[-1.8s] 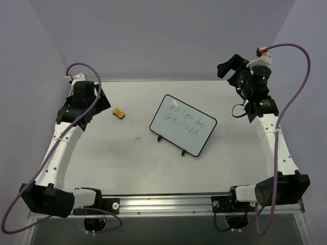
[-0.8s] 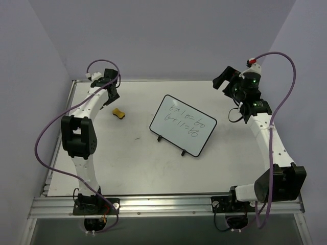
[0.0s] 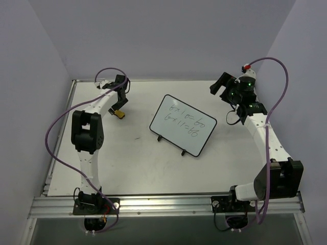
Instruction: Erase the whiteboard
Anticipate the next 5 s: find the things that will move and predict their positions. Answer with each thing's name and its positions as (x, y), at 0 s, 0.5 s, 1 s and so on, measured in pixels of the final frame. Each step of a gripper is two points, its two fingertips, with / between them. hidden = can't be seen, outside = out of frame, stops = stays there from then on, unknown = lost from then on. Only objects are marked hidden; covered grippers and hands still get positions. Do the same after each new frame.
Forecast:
yellow bone-shaped eraser: (119, 113) (119, 113) (119, 113) (119, 113) (119, 114) (119, 114) hidden hidden (167, 108) (173, 113) (177, 117)
robot's left gripper: (112, 113)/(120, 106) (114, 117)/(122, 109) (114, 118)/(121, 111) (115, 117)/(121, 111) (115, 117)/(121, 112) (116, 116)/(120, 113) (117, 117)/(120, 114) (130, 105)/(134, 103) (167, 111)/(172, 111) (180, 118)/(184, 120) (176, 120)/(180, 121)
robot's right gripper: (211, 87)/(227, 95) (211, 89)/(227, 97) (211, 90)/(227, 98) (211, 91)/(226, 99) (211, 91)/(226, 99) (210, 91)/(226, 99) (210, 93)/(225, 101) (209, 94)/(224, 101) (213, 96)/(226, 103) (211, 107)/(223, 113) (203, 94)/(213, 96)

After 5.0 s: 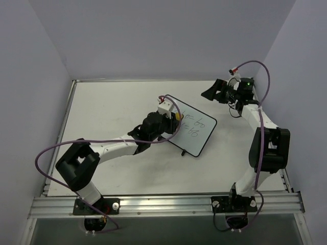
yellow bone-shaped eraser: (177, 117) (176, 115) (174, 114) (176, 116) (179, 113) (181, 110) (182, 110) (182, 111) (182, 110) (183, 111) (185, 112)
robot's left gripper: (176, 120)/(180, 121) (174, 119)/(178, 120) (172, 117)/(176, 118) (174, 119)/(178, 121) (177, 114)/(181, 116) (177, 113)/(181, 115) (178, 113)/(182, 114) (179, 113)/(183, 115) (179, 113)/(182, 115) (180, 113)/(183, 115) (181, 115)/(185, 116)
robot's right gripper: (202, 94)/(212, 96) (188, 101)/(192, 101) (186, 104)/(189, 103) (184, 107)/(186, 106) (184, 107)/(185, 107) (183, 105)/(186, 105) stops

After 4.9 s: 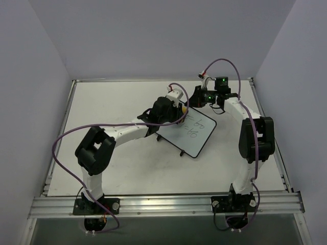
yellow bone-shaped eraser: (183, 111) (196, 123) (196, 122) hidden hidden (190, 112) (189, 111) hidden hidden hidden hidden
robot's left gripper: (181, 114)/(185, 116) (193, 125)/(197, 127) (193, 126)/(197, 128) (185, 116)/(189, 118) (199, 127)/(203, 130) (197, 126)/(200, 128) (183, 112)/(187, 114) (186, 115)/(190, 117) (197, 127)/(200, 130) (196, 126)/(199, 129) (193, 124)/(196, 127)

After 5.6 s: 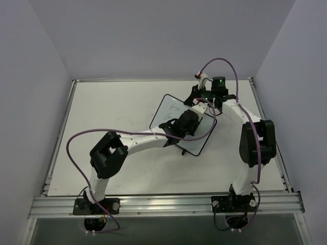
robot's left gripper: (191, 122)/(195, 125) (192, 115)/(196, 117) (194, 119)/(198, 121) (194, 119)/(198, 121) (195, 122)/(199, 124) (193, 123)/(197, 125) (191, 122)/(195, 124) (173, 119)/(177, 120) (158, 105)/(162, 106) (169, 105)/(172, 107) (177, 109)/(180, 111)

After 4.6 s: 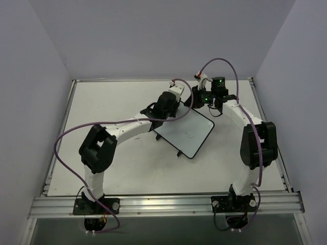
yellow bone-shaped eraser: hidden hidden hidden hidden (190, 131) (201, 141) (199, 138) (179, 122) hidden hidden (172, 112)
robot's left gripper: (172, 106)/(176, 108) (176, 109)/(179, 110) (162, 111)/(166, 112) (163, 120)/(167, 121) (187, 131)/(190, 134) (197, 142)/(201, 145) (195, 139)/(199, 142) (174, 124)/(178, 125) (155, 118)/(158, 119) (149, 119)/(153, 120) (162, 111)/(166, 112)

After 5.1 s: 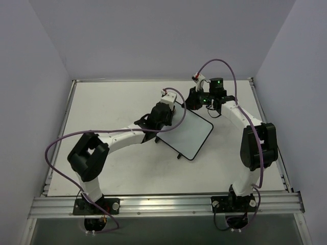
yellow bone-shaped eraser: (172, 112) hidden hidden hidden hidden hidden (102, 118) (100, 121) (100, 121) (100, 121) hidden
robot's left gripper: (168, 113)/(171, 114) (179, 117)/(183, 119) (192, 130)/(195, 133) (172, 120)/(176, 122) (122, 116)/(126, 115) (104, 114)/(108, 111) (95, 121)/(100, 116) (88, 120)/(98, 108) (128, 92)/(145, 88) (115, 101)/(133, 103) (112, 106)/(131, 108)
robot's right gripper: (182, 106)/(183, 105) (182, 106)/(183, 105) (182, 106)/(183, 105) (182, 106)/(183, 105) (178, 109)/(184, 105) (177, 109)/(185, 105) (178, 106)/(187, 102) (178, 106)/(188, 101) (191, 84)/(207, 83) (215, 83)/(233, 87) (215, 84)/(233, 89)

